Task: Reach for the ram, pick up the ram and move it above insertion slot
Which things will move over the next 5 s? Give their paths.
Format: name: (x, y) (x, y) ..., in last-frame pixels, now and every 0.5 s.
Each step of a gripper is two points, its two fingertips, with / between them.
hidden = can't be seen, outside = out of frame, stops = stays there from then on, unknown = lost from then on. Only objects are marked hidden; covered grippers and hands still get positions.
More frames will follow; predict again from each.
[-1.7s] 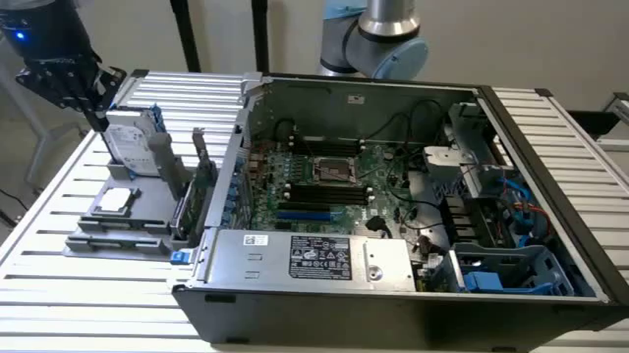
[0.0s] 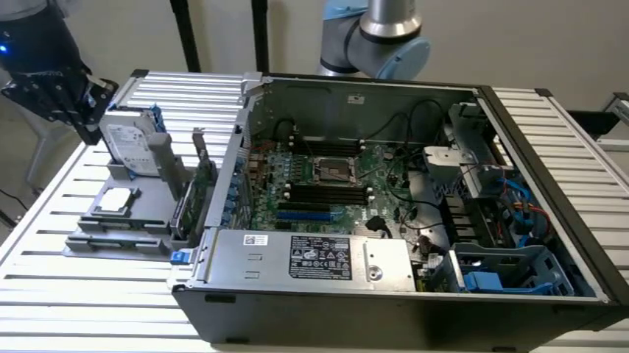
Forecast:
gripper: (96, 141)/(95, 141) (91, 152)/(91, 152) (93, 163)/(92, 163) (99, 171)/(98, 171) (98, 177)/(98, 177) (97, 180)/(97, 180) stops

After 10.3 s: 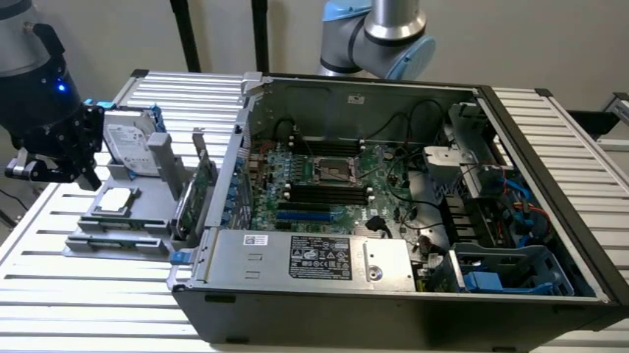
gripper: (93, 189)/(93, 189) (94, 189)/(93, 190) (99, 185)/(90, 197) (103, 188)/(91, 203) (106, 192)/(94, 208) (108, 197)/(97, 212) (110, 201)/(99, 217) (111, 206)/(101, 221) (112, 211)/(102, 226) (112, 216)/(103, 231) (113, 221)/(104, 237)

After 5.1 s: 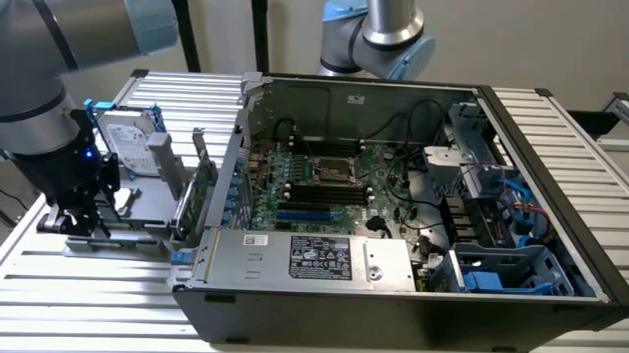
gripper: (113, 223)/(104, 238) (114, 228)/(106, 244) (117, 231)/(108, 247) (119, 234)/(111, 249) (121, 236)/(114, 251) (123, 236)/(116, 252) (123, 236)/(116, 251) (122, 236)/(116, 252) (122, 236)/(115, 252) (120, 242)/(118, 246) (119, 243)/(118, 245)

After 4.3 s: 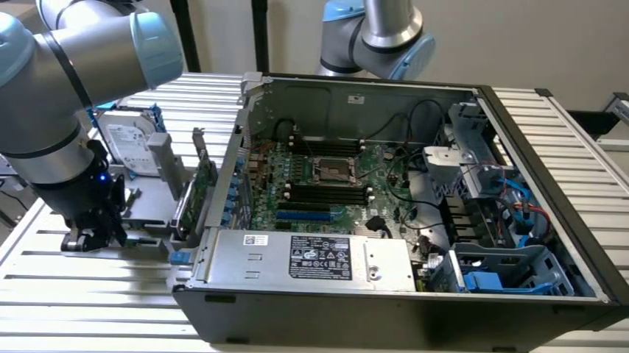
green RAM stick: (114, 244) (114, 243) (114, 243) (113, 241) (111, 238) (108, 232) (103, 225) (105, 216) (108, 207) (112, 198) (119, 187)
gripper: (121, 239)/(117, 249) (119, 243)/(118, 245) (119, 243)/(118, 245) (119, 242)/(118, 244) (117, 240)/(116, 242) (114, 235)/(113, 237) (110, 228)/(109, 230) (107, 219)/(106, 221) (108, 209)/(107, 211) (114, 199)/(113, 201) (124, 188)/(123, 190)

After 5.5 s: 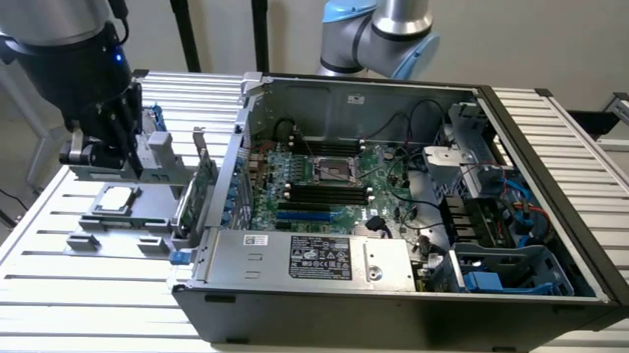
green RAM stick: (131, 175) (142, 162) (154, 149) (173, 145) (193, 143) (214, 142) (235, 142) (256, 142) (275, 141) (294, 140) (307, 136)
gripper: (137, 176)/(136, 178) (150, 163)/(149, 165) (164, 149)/(164, 151) (184, 144)/(184, 146) (206, 143)/(205, 145) (226, 142)/(226, 144) (246, 143)/(246, 145) (266, 143)/(266, 145) (286, 143)/(286, 145) (305, 140)/(305, 142) (318, 136)/(318, 138)

